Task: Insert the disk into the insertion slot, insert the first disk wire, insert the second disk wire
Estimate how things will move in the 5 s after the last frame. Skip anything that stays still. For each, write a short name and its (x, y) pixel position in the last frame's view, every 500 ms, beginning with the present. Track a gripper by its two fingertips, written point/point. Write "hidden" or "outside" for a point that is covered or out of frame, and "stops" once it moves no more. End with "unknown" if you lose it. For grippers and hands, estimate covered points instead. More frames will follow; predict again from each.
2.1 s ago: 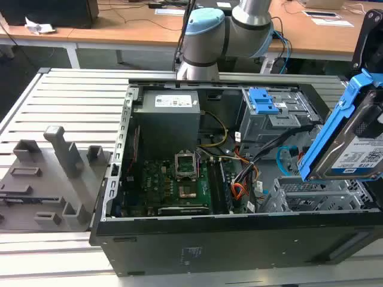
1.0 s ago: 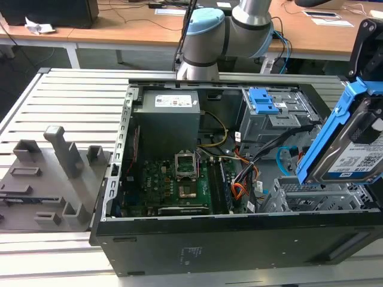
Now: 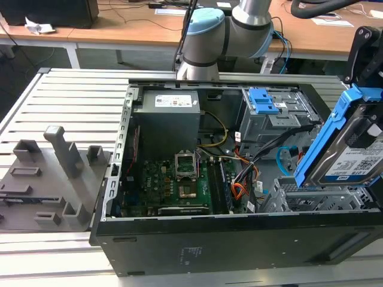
hard disk in blue caddy: (355, 142) (352, 145) (350, 145) (347, 144) (345, 146) (344, 147) (342, 149) (340, 149) (338, 148) (336, 147) (334, 148)
gripper: (343, 127)/(355, 143) (341, 130)/(352, 146) (339, 133)/(350, 149) (335, 129)/(346, 145) (333, 131)/(343, 147) (332, 133)/(342, 148) (330, 135)/(340, 150) (328, 138)/(338, 153) (326, 138)/(335, 153) (323, 135)/(332, 150) (321, 135)/(330, 149)

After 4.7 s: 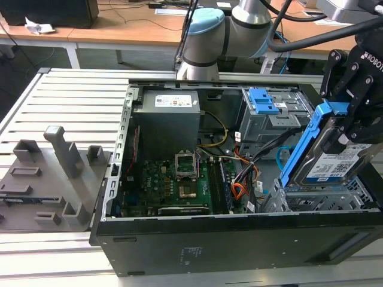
hard disk in blue caddy: (335, 147) (333, 149) (332, 152) (330, 155) (327, 159) (324, 163) (322, 166) (321, 167) (321, 167) (315, 179) (304, 198)
gripper: (322, 135)/(331, 149) (321, 136)/(329, 150) (319, 139)/(327, 153) (316, 143)/(324, 158) (313, 147)/(321, 161) (311, 151)/(319, 165) (309, 154)/(317, 168) (308, 155)/(316, 169) stops

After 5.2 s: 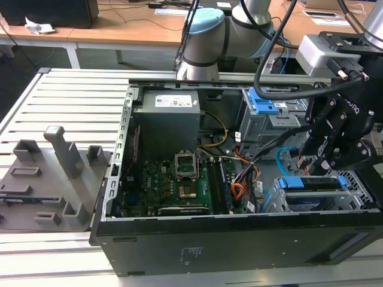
gripper: (308, 153)/(317, 171) (309, 158)/(314, 167) (312, 162)/(312, 163) (312, 162)/(312, 163) (313, 162)/(314, 162) (313, 165)/(313, 166) (311, 168)/(311, 168) (309, 173)/(309, 173) stops

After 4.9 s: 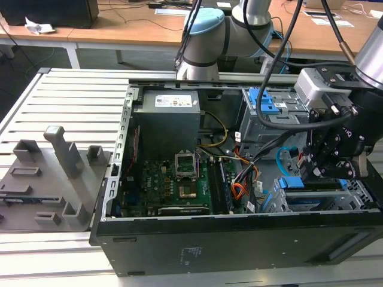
gripper: (310, 175)/(310, 176) (311, 175)/(311, 176) (319, 164)/(319, 164) (326, 153)/(326, 153) (319, 140)/(319, 140) (316, 132)/(316, 133) (315, 136)/(315, 136) (317, 137)/(317, 137) (316, 134)/(320, 140) (315, 133)/(321, 144) (312, 137)/(318, 148)

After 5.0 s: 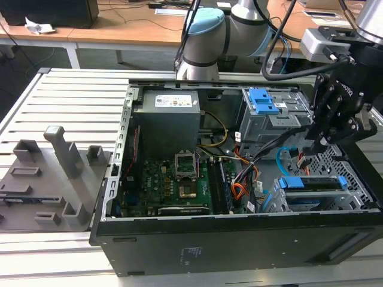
red-orange power cable with black connector: (304, 160) (304, 160) (304, 160) (304, 160) (304, 161) (306, 166) (310, 169) (312, 170) stops
gripper: (312, 137)/(318, 148) (308, 141)/(313, 152) (307, 144)/(312, 155) (308, 147)/(310, 152) (308, 148)/(310, 151) (314, 157)/(315, 161) (320, 166)/(322, 170) (323, 168)/(325, 172) (324, 171)/(326, 175) stops

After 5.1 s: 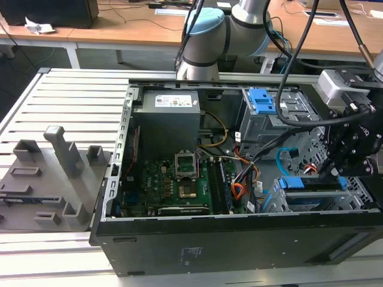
gripper: (326, 172)/(328, 176) (325, 174)/(327, 178) (325, 171)/(328, 179) (333, 159)/(336, 166) (336, 156)/(336, 156) (316, 157)/(316, 158) (315, 157)/(316, 158) (315, 157)/(315, 158) (314, 155)/(316, 160) (312, 149)/(319, 165) (310, 150)/(323, 166)

